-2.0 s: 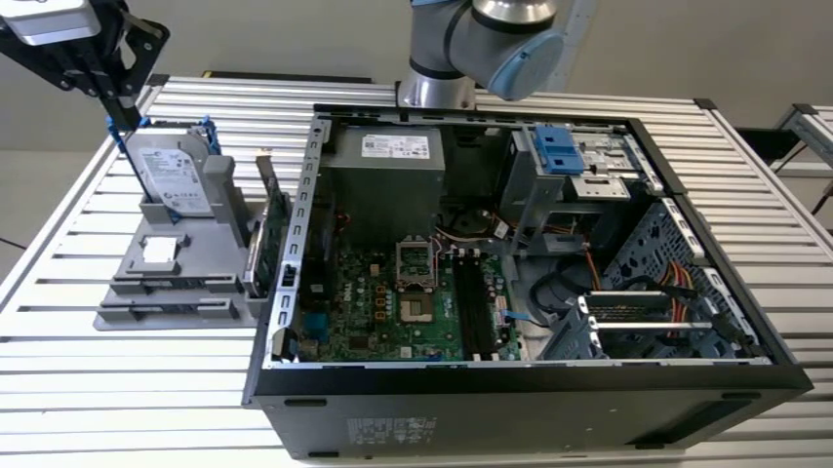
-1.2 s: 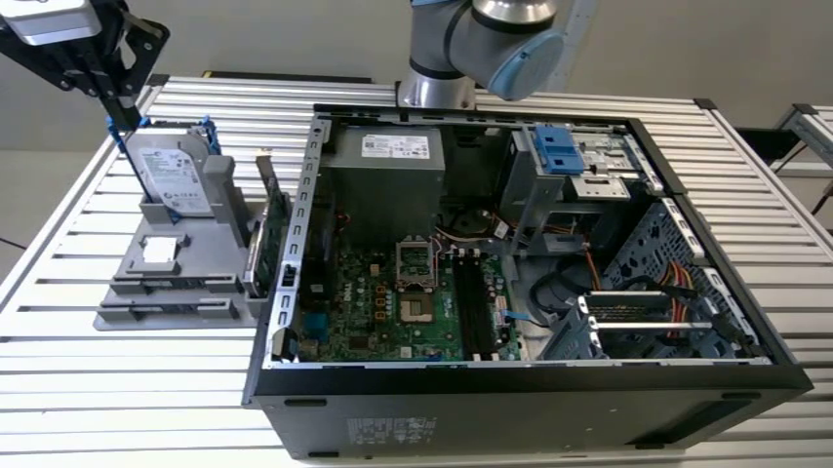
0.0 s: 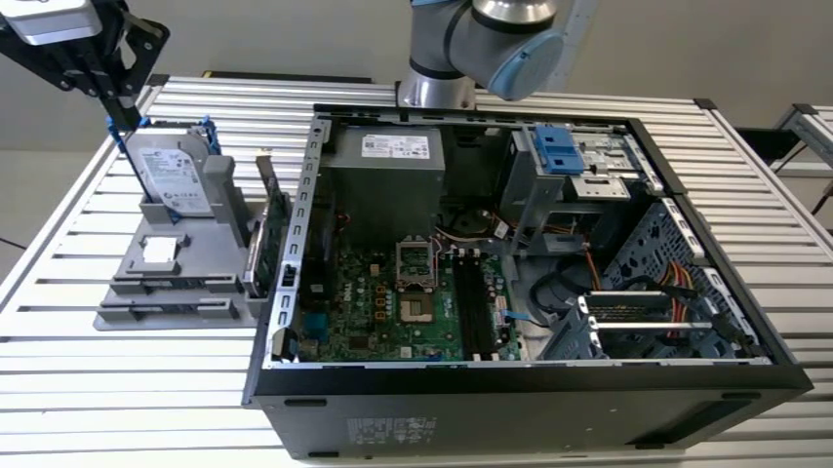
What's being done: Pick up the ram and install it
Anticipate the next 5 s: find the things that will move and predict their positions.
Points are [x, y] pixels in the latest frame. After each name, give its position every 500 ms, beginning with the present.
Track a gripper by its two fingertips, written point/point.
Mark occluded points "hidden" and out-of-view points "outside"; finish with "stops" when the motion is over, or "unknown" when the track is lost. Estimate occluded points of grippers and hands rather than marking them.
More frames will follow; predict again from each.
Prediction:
gripper: [130, 123]/[130, 123] [129, 124]/[129, 124] [126, 129]/[126, 129] [123, 134]/[123, 134] [118, 139]/[118, 139] [114, 144]/[114, 144] [112, 148]/[112, 148] [109, 152]/[109, 152] [107, 155]/[107, 155] [105, 158]/[105, 158] [103, 162]/[103, 162]

